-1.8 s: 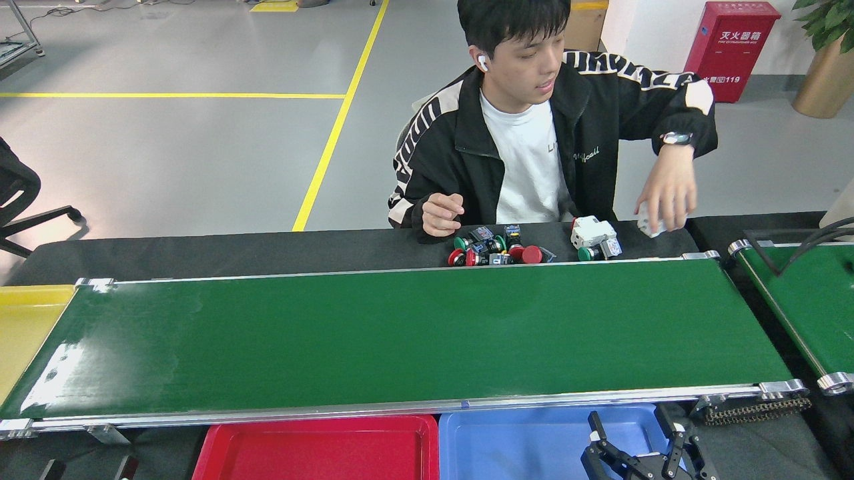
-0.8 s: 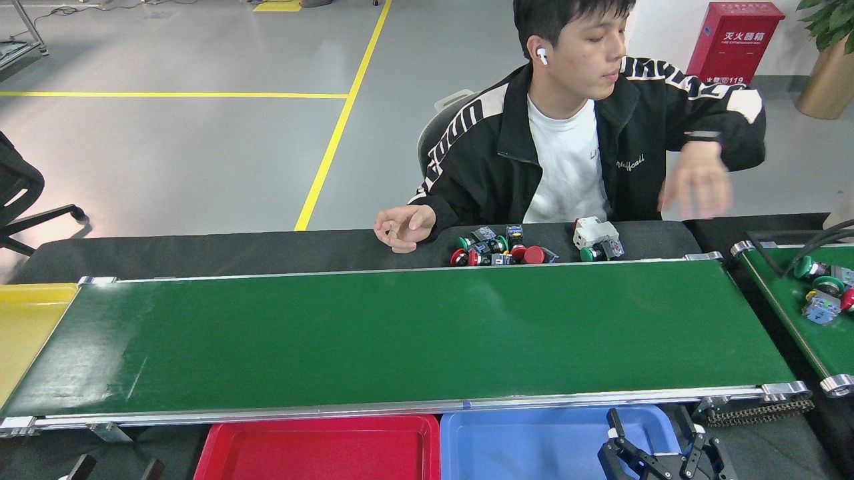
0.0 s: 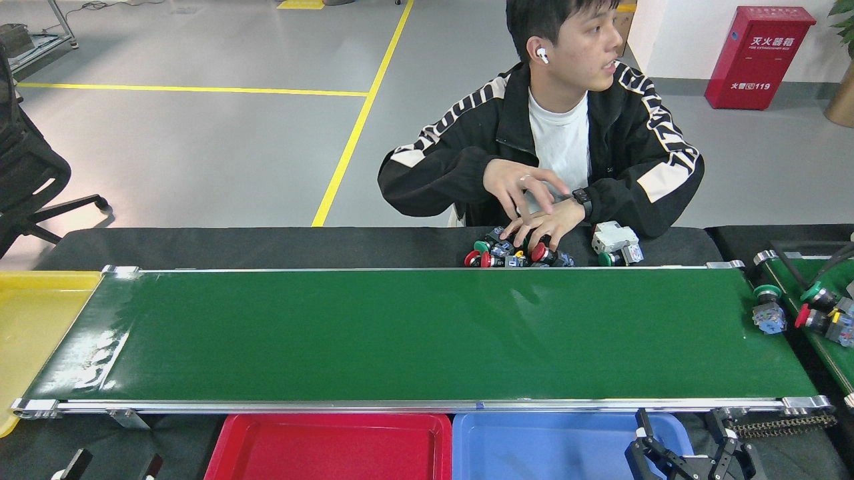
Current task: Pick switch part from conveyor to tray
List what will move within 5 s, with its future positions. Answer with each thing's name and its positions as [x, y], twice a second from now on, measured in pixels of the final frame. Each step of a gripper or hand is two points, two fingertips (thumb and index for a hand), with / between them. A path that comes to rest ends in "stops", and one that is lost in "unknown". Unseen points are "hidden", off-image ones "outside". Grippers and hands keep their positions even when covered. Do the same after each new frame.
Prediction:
green push-button switch: [767, 311] [752, 317] [727, 319] [697, 318] [668, 318] [640, 318] [614, 314] [588, 312] [565, 314] [538, 314] [507, 312]
green push-button switch: [821, 301] [797, 328] [757, 341] [717, 340] [687, 340] [668, 335] [676, 319] [655, 316] [626, 319] [599, 319] [569, 318]
red push-button switch: [827, 325] [784, 361] [748, 376] [714, 374] [683, 373] [661, 363] [655, 335] [584, 362] [426, 435] [423, 476] [420, 476]
white circuit breaker: hidden [841, 293] [830, 303] [810, 311] [776, 316] [757, 326] [733, 327] [707, 327] [683, 330] [655, 330] [625, 328]
green push-button switch: [507, 240] [539, 220] hidden hidden [840, 294] [816, 305] [776, 322] [743, 328] [721, 331] [694, 331] [662, 329]
red push-button switch: [544, 245] [575, 219] hidden hidden hidden hidden [833, 307] [812, 323] [771, 345] [744, 346] [711, 343]
red push-button switch: [479, 259] [480, 259] [476, 259] [474, 259] [484, 256] [492, 256] [503, 255] [548, 241] [638, 211] hidden [752, 297]
green push-button switch: [491, 244] [493, 242] [495, 243] [496, 243] [499, 242] [501, 244] [506, 243] [545, 231] [627, 203] hidden [842, 294]
green push-button switch: [621, 256] [623, 256] [623, 256] [620, 256] [619, 256] [620, 254] [622, 253] [631, 251] [644, 252] [655, 255] [679, 241]
red push-button switch: [502, 260] [504, 260] [501, 260] [496, 260] [496, 260] [501, 259] [529, 255] [537, 258] [553, 261] [551, 261] [546, 258]
white circuit breaker: [615, 239] [617, 239] [617, 239] [615, 239] [614, 239] [615, 238] [621, 236] [630, 236] [639, 240] stops
yellow push-button switch: [527, 255] [529, 257] [530, 259] [529, 259] [529, 259] [534, 259] [546, 259] [553, 257] stops
red push-button switch: [552, 256] [553, 256] [552, 256] [551, 256] [550, 255] [554, 256] [561, 255] [570, 255] stops
hand on the left: [523, 200]/[570, 195] [544, 216]/[578, 220] [530, 222]/[531, 227] [518, 238]/[505, 253] [523, 234]/[513, 251] [517, 240]/[504, 255] [530, 241]/[515, 257] [560, 231]/[558, 240] [624, 205]/[650, 200] outside [611, 212]/[625, 220]
hand on the right: [522, 219]/[502, 237] [559, 207]/[541, 209] outside outside [663, 210]/[672, 223] [600, 229]/[598, 249] [614, 220]/[609, 245] [625, 220]/[619, 244] [639, 230]/[632, 247] [646, 242]/[648, 254] [667, 237]/[687, 251]
robot's left gripper: [92, 454]/[157, 459] [96, 445]/[161, 451] [94, 446]/[159, 452] [94, 445]/[159, 451] [93, 445]/[158, 451] [99, 442]/[164, 449] [99, 441]/[164, 448] [97, 443]/[162, 450] [108, 439]/[172, 447] [107, 439]/[171, 447] [97, 441]/[162, 449]
robot's right gripper: [712, 414]/[646, 412] [728, 419]/[662, 415] [746, 406]/[679, 400] [752, 387]/[684, 380] [750, 404]/[683, 394] [681, 356]/[639, 352] [652, 334]/[644, 334] [585, 350]/[576, 354] [440, 401]/[397, 442] [595, 314]/[540, 318] [657, 386]/[598, 385]

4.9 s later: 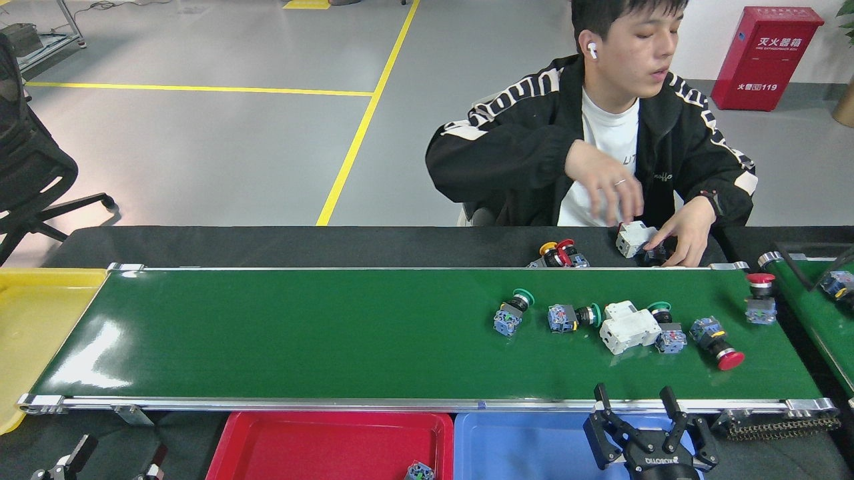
green push-button switch: [512, 312] [491, 312] [467, 312] [441, 311] [401, 312] [363, 314] [321, 319] [298, 356] [279, 415] [274, 471] [274, 472]
green push-button switch: [574, 317] [551, 318] [532, 307] [516, 304] [463, 338] [332, 447] [300, 452] [302, 452] [313, 448] [324, 443] [326, 444]
red push-button switch: [419, 476] [423, 476] [425, 475] [423, 475] [415, 475] hidden [392, 476] [393, 476] [400, 476] [407, 475] [407, 476]
white circuit breaker: [630, 328] [607, 329] [591, 306] [564, 296] [527, 289] [488, 289] [445, 289] [421, 291] [407, 292] [389, 292] [366, 293]
green push-button switch: [667, 328] [644, 331] [630, 328] [603, 327] [561, 322] [520, 319] [477, 317] [452, 320] [436, 322] [417, 323] [391, 324]
red push-button switch: [717, 343] [693, 345] [668, 347] [640, 345] [598, 339] [555, 335] [511, 331] [487, 332] [473, 327] [452, 335] [382, 469]
red push-button switch: [761, 299] [721, 293] [700, 295] [673, 293] [630, 287] [590, 281] [546, 277] [522, 280] [509, 283] [494, 285] [470, 287]
green push-button switch: [842, 291] [840, 304] [818, 317] [781, 332] [732, 327] [687, 320] [639, 313] [616, 316] [602, 322] [584, 327] [558, 329]
green push-button switch: [657, 251] [755, 211] hidden [833, 315] [768, 305] [708, 293] [661, 285] [637, 287] [626, 294] [611, 299] [587, 300]
red push-button switch: [544, 260] [550, 252] [550, 252] [558, 253] [570, 244] [605, 230] [495, 213] [496, 211] [510, 215] [526, 221] [527, 221]
white circuit breaker: [636, 239] [646, 241] [649, 242] [646, 243] [627, 239] [616, 233] [589, 228] [589, 227] [603, 230] [617, 233] [619, 233]
yellow push-button switch: [551, 255] [563, 257] [566, 256] [571, 254] [565, 250] [549, 247] [530, 244] [531, 243] [543, 245] [555, 248] [558, 248]
red push-button switch: [572, 253] [581, 256] [586, 256] [593, 255] [583, 250] [568, 247] [549, 244] [549, 243] [562, 245] [574, 248] [577, 249]
hand on the left: [627, 203]/[639, 213] [559, 243]/[576, 243] [564, 242]/[580, 244] [578, 246]/[597, 246] [582, 241]/[599, 246] [610, 220]/[620, 249] [509, 211]/[524, 197] [507, 209]/[519, 197] [524, 211]/[538, 200] [543, 216]/[559, 205] [545, 216]/[562, 205]
hand on the right: [647, 247]/[664, 264] [734, 207]/[765, 211] [781, 241]/[792, 257] [619, 227]/[628, 241] [605, 229]/[612, 241] [603, 223]/[613, 240] [637, 190]/[662, 199] [652, 226]/[679, 231] [666, 235]/[693, 240] [692, 217]/[720, 223] [796, 174]/[845, 200]
robot's left gripper: [97, 441]/[162, 448] [96, 443]/[161, 449] [108, 440]/[172, 447] [145, 416]/[205, 430] [285, 347]/[333, 371] [314, 319]/[359, 338] [325, 327]/[334, 330] [307, 342]/[310, 343] [267, 454]/[280, 470] [217, 437]/[262, 475] [102, 453]/[166, 451]
robot's right gripper: [663, 392]/[604, 389] [581, 342]/[528, 343] [553, 293]/[509, 293] [517, 296]/[512, 297] [456, 352]/[443, 361] [423, 381]/[378, 422] [569, 339]/[513, 346] [536, 339]/[481, 348] [487, 322]/[473, 325] [464, 317]/[461, 318] [421, 417]/[376, 464]

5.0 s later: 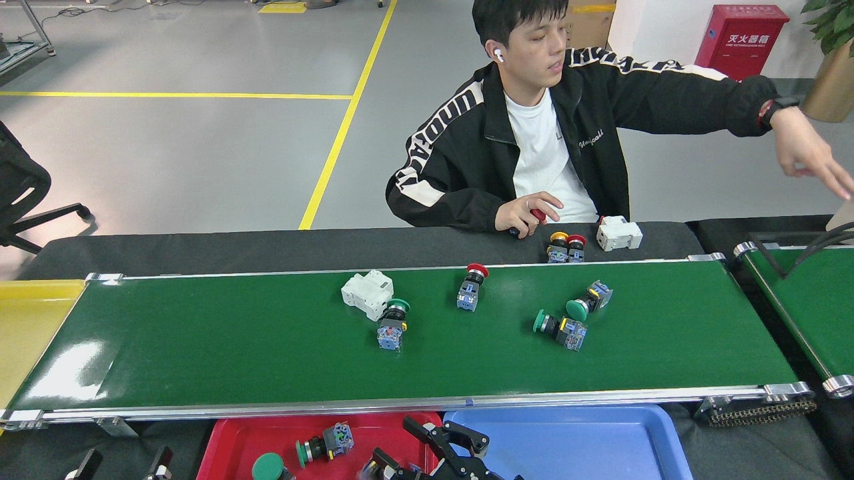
green push-button switch: [274, 472] [274, 470] [254, 477] [253, 477] [253, 477] [254, 476] [256, 476] [261, 475] [258, 477] [254, 479] hidden
green push-button switch: [326, 444] [326, 440] [309, 449] [308, 449] [307, 448] [308, 447] [310, 447] [313, 447] [311, 449] [307, 451] hidden
white circuit breaker: [367, 293] [345, 294] [297, 299] [280, 297] [274, 287] [256, 284] [232, 312] [231, 360] [351, 412] [484, 455] [517, 475]
green push-button switch: [392, 324] [369, 323] [332, 325] [327, 313] [312, 302] [292, 299] [271, 300] [253, 300] [223, 304] [188, 309] [167, 307]
red push-button switch: [471, 287] [450, 287] [400, 290] [373, 292] [350, 294] [326, 295] [303, 296] [285, 296] [255, 300] [220, 305] [199, 304]
green push-button switch: [559, 329] [536, 329] [485, 327] [458, 326] [439, 323] [423, 352] [404, 415] [385, 438] [373, 449] stops
green push-button switch: [588, 300] [567, 300] [515, 298] [489, 298] [466, 297] [443, 297] [419, 301] [401, 302] [372, 305] [337, 309] [315, 310]
red push-button switch: [527, 221] [531, 221] [565, 259] [594, 317] [570, 318] [545, 321] [521, 324] [503, 327] [473, 329] [438, 332] [414, 334]
white circuit breaker: [619, 233] [621, 233] [607, 223] [628, 246] [628, 290] [605, 292] [584, 294] [567, 297] [539, 300] [506, 302] [484, 304]
yellow push-button switch: [558, 248] [559, 248] [534, 244] [536, 243] [586, 264] [643, 297] [623, 300] [607, 305] [579, 307] [546, 309] [523, 311]
red push-button switch: [576, 249] [578, 248] [553, 244] [555, 244] [609, 270] [674, 312] [653, 317] [637, 322] [608, 324] [573, 325] [549, 327]
hand on the left: [544, 216]/[562, 205] [546, 217]/[563, 206] [562, 223]/[579, 237] [574, 237]/[587, 261] [591, 227]/[605, 241] [595, 216]/[612, 225] [534, 216]/[539, 220] outside outside outside outside
hand on the right: [797, 171]/[847, 199] [785, 219]/[809, 213] [608, 205]/[633, 209] [611, 222]/[644, 231] [616, 211]/[635, 211] [587, 194]/[596, 192] [574, 213]/[582, 219] outside outside outside outside
robot's left gripper: [103, 455]/[167, 452] [191, 351]/[247, 361] [255, 319]/[304, 328] [264, 294]/[310, 302] [283, 301]/[286, 301] [276, 302]/[279, 303] [210, 333]/[214, 334] [206, 401]/[210, 403] [334, 411]/[337, 415] [463, 467]/outside [221, 362]/[273, 391]
robot's right gripper: [423, 417]/[378, 464] [529, 325]/[474, 335] [604, 379]/[546, 383] [495, 308]/[445, 319] [443, 317]/[437, 319] [437, 307]/[432, 309] [405, 407]/[366, 457] [504, 336]/[457, 357] [622, 382]/[567, 384] [575, 357]/[520, 364] [583, 345]/[529, 349]

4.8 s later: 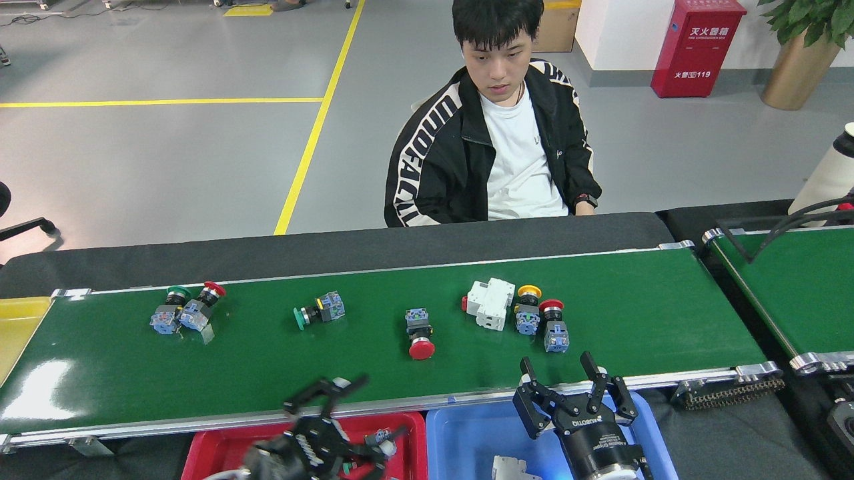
green push-button switch: hidden [268, 473] [275, 468] [257, 474] [242, 479] [237, 479] [237, 479] [237, 479] [237, 479] [243, 479] [248, 479]
green push-button switch: hidden [319, 445] [326, 440] [310, 448] [295, 454] [284, 456] [285, 456] [287, 457] [286, 452] [290, 448] [292, 445]
green push-button switch: [169, 311] [162, 303] [148, 298] [95, 314] [46, 328] [16, 335] hidden hidden hidden hidden hidden
red push-button switch: [201, 307] [194, 300] [179, 295] [127, 310] [80, 323] [45, 331] [16, 333] hidden hidden [0, 337] [4, 339]
green push-button switch: [371, 451] [382, 448] [388, 445] [372, 448] [354, 453] [330, 463] [331, 465] stops
green push-button switch: [319, 311] [309, 308] [291, 306] [243, 315] [201, 322] [176, 324] [162, 340] [239, 434] [282, 470] [296, 479] hidden
red push-button switch: [419, 333] [407, 335] [386, 334] [339, 340] [296, 346] [261, 351] [233, 356] [203, 359] [171, 363] [145, 364] [119, 366]
white circuit breaker: [488, 303] [477, 307] [460, 305] [415, 308] [374, 310] [341, 315] [316, 318] [288, 322] [259, 326] [235, 327] [211, 329]
yellow push-button switch: [527, 309] [517, 313] [505, 300] [461, 308] [411, 349] hidden hidden hidden hidden hidden hidden
red push-button switch: [554, 325] [542, 329] [529, 310] [488, 318] [434, 352] [372, 439] [374, 441] stops
hand on the right: outside outside outside outside [516, 174]/[512, 188] [499, 178]/[495, 192] [554, 206]/[561, 212] [540, 213]/[552, 218] [508, 214]/[527, 215] [478, 218]/[496, 216] [442, 220]/[458, 220]
robot's left gripper: [374, 385]/[412, 439] [153, 439]/[213, 449] [159, 413]/[220, 414] [175, 363]/[231, 360] [176, 339]/[230, 332] [181, 322]/[187, 321] [168, 337]/[172, 337] [253, 435]/[259, 440] [241, 433]/[283, 474] [59, 451]/[124, 458] [32, 464]/[101, 452]
robot's right gripper: [584, 356]/[529, 361] [581, 329]/[528, 329] [541, 304]/[493, 304] [487, 291]/[475, 293] [416, 361]/[376, 397] [419, 341]/[373, 375] [611, 334]/[555, 336] [639, 387]/[580, 392] [639, 388]/[580, 394] [639, 390]/[580, 396] [654, 392]/[595, 395]

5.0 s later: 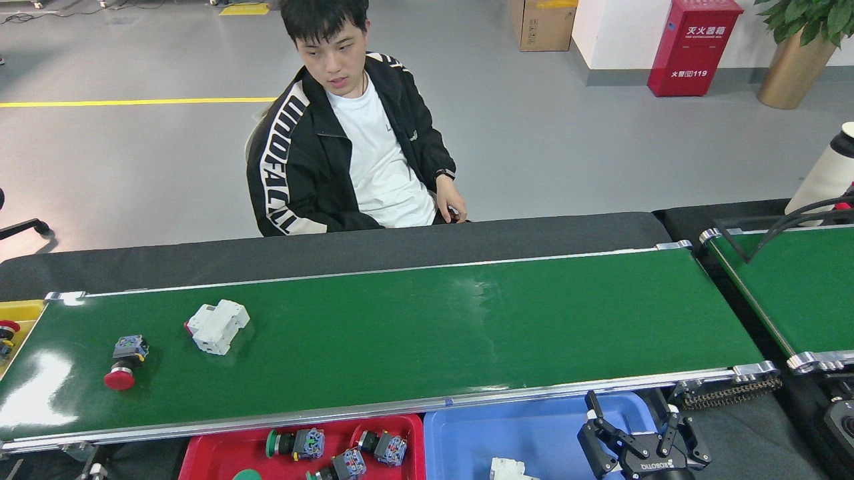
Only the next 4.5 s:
green push-button switch: [295, 444] [256, 467] [232, 477] [235, 476] [255, 467] [278, 455] [289, 449] [294, 447] [295, 445] [311, 439]
white circuit breaker: [512, 476] [480, 472] [458, 469] [461, 469] [479, 472] [500, 474] [509, 475] [512, 476] [514, 476] [522, 477]
red push-button switch: [4, 339] hidden hidden hidden hidden hidden hidden [0, 331] [3, 332] [35, 317]
green push-button switch: [338, 468] [304, 477] [283, 479] [287, 479] [305, 477] [326, 473] [334, 469] [336, 467] [338, 467] [351, 463]
red push-button switch: [125, 363] [29, 408] hidden hidden [13, 465] [137, 462] hidden hidden hidden hidden
white circuit breaker: [216, 327] [129, 361] [56, 395] [29, 401] [35, 382] [47, 359] [38, 349] [19, 348] hidden [8, 357]
red push-button switch: [380, 445] [342, 458] [319, 465] [322, 464] [341, 457] [364, 450] [375, 447] [379, 447] [381, 447] [395, 444]
hand on the left: outside outside outside outside outside outside outside outside [118, 216]/[96, 230] [29, 352]/[4, 363]
hand on the right: [447, 220]/[463, 220] [376, 219]/[391, 216] [327, 223]/[343, 221] [327, 223]/[343, 221] [355, 219]/[370, 217] [388, 214]/[403, 213] [403, 213]/[418, 212] [404, 216]/[419, 217] [383, 229]/[395, 235] outside
robot's left gripper: [32, 470]/[102, 458] outside/[45, 414] outside outside outside [146, 451]/[150, 453] [288, 465]/outside [190, 431]/[239, 461] outside outside
robot's right gripper: [654, 392]/[595, 395] [645, 367]/[588, 371] [644, 374]/[588, 377] [644, 372]/[588, 376] [672, 390]/[614, 390] [718, 402]/[658, 395] [745, 405]/[683, 394] [745, 397]/[684, 385] [728, 383]/[668, 375] [734, 397]/[673, 391]

